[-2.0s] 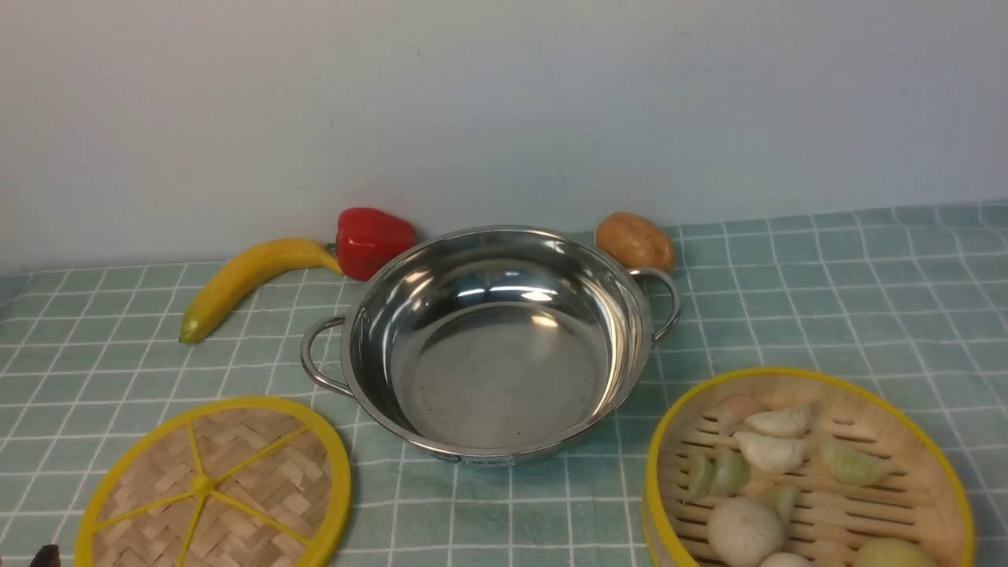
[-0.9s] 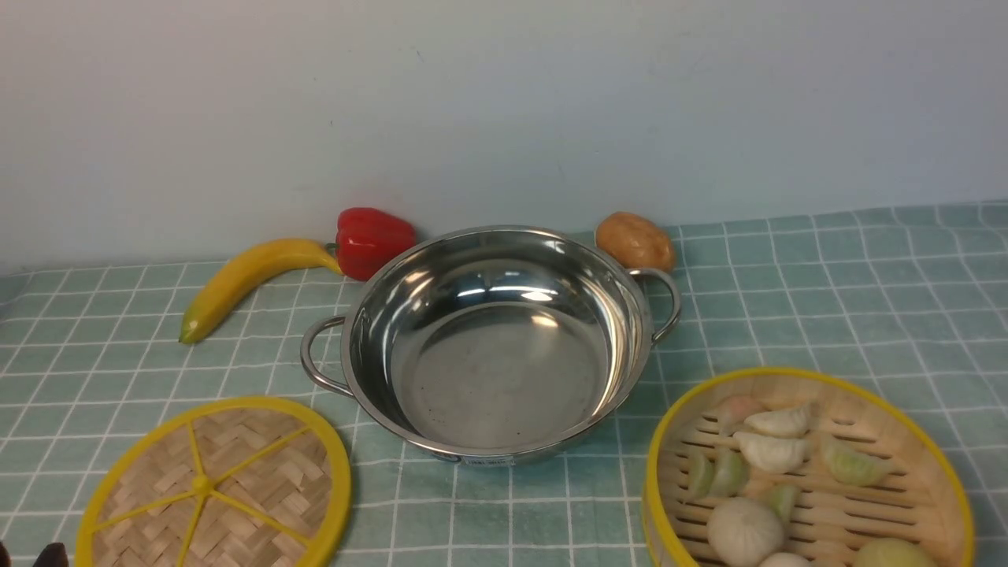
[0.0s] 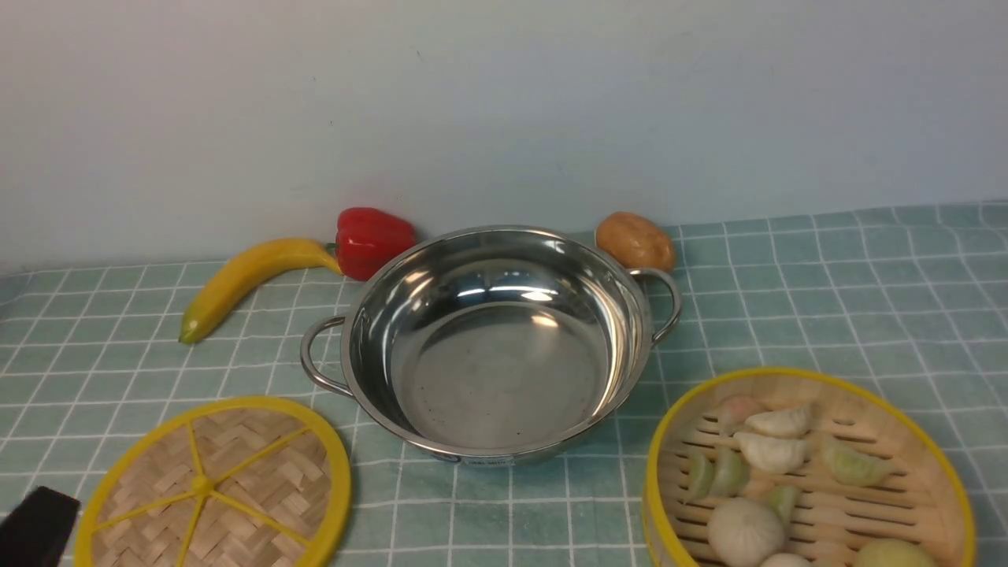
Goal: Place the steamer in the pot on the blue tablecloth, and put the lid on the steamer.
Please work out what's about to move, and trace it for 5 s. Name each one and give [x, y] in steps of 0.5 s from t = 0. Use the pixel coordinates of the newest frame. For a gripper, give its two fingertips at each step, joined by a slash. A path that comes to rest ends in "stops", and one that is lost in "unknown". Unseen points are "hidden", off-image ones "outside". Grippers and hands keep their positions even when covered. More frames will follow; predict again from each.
bamboo steamer basket with dumplings: [810, 496] [810, 496] [810, 496] [810, 496] [810, 496] [812, 498] [798, 488] [676, 402] [554, 315] [480, 282] [493, 313]
robot's left gripper: [44, 522]/[56, 504] outside [174, 429]/[212, 430] [14, 461]/[62, 463] [33, 466]/[79, 466] [34, 463]/[80, 463] [36, 458]/[82, 458] [54, 458]/[99, 457] [71, 455]/[115, 453] [74, 447]/[118, 446] [76, 439]/[120, 438]
robot's right gripper: outside outside outside [997, 367]/outside [952, 470]/[988, 470] [925, 491]/[959, 492] [958, 526]/[968, 526] [1000, 418]/outside [693, 193]/[701, 193] [591, 254]/[598, 252] [599, 295]/[606, 293]

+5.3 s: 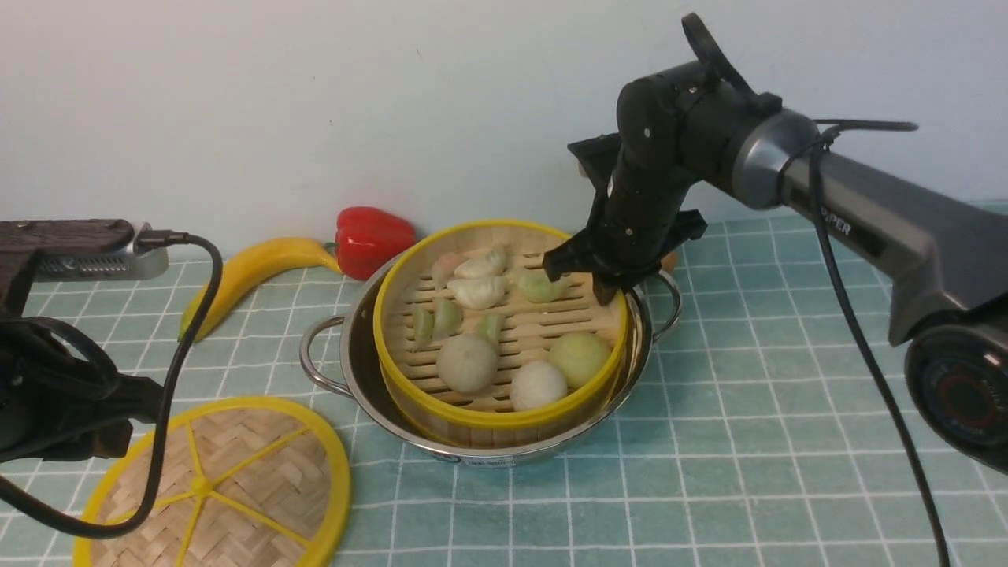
woven bamboo lid with yellow rim: [213, 498] [213, 498] [213, 498] [213, 498] [213, 498] [161, 485] [218, 337] [339, 266] [439, 303] [483, 314] [489, 321]
robot's left gripper: [76, 439]/[119, 438] [76, 439]/[120, 438] [103, 428]/[144, 428] [180, 472]/[215, 469] [196, 471]/[229, 469] [174, 494]/[192, 494] [114, 247]/[136, 248] [465, 259]/[481, 267] [484, 273]/[499, 281] [485, 269]/[500, 277] [490, 286]/[505, 294]
robot's right gripper: [598, 296]/[605, 295] [574, 295]/[596, 291] [564, 115]/[613, 108] outside outside outside outside outside outside stops

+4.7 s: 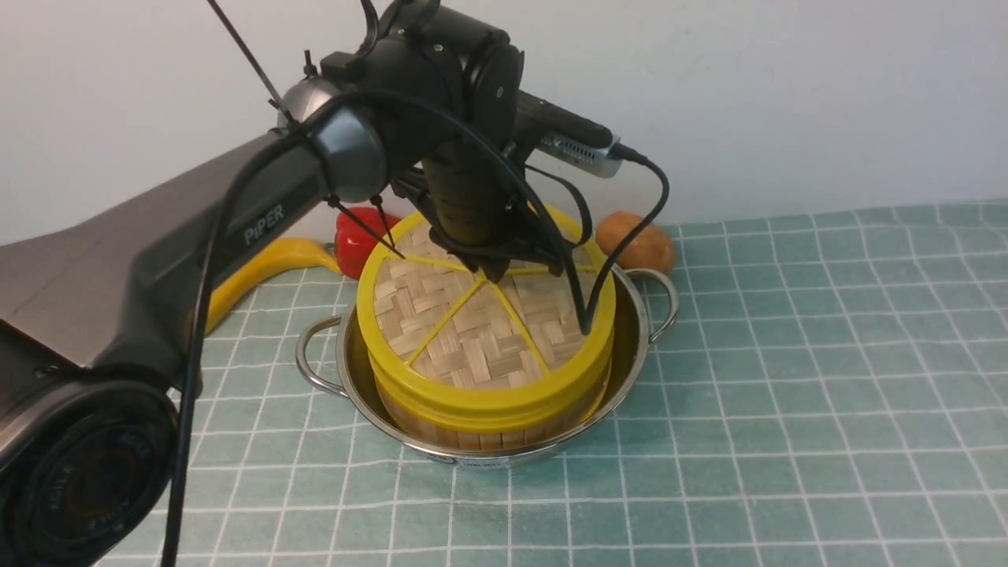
robot's left gripper: [487, 267]/[502, 274] [494, 281]/[508, 288] [490, 282]/[505, 289] [485, 271]/[501, 277] [481, 280]/[497, 286] [483, 283]/[498, 289] [480, 272]/[515, 289] outside outside [108, 322]/[108, 322] [135, 385]/[135, 385]

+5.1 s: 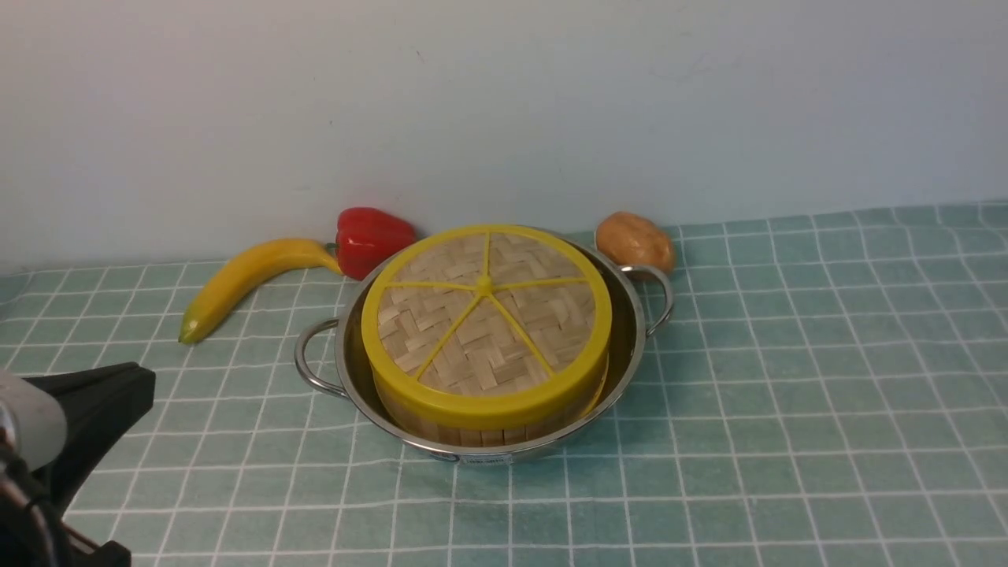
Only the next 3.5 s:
robot's left gripper: [136, 385]/[137, 386] outside outside outside outside outside stops

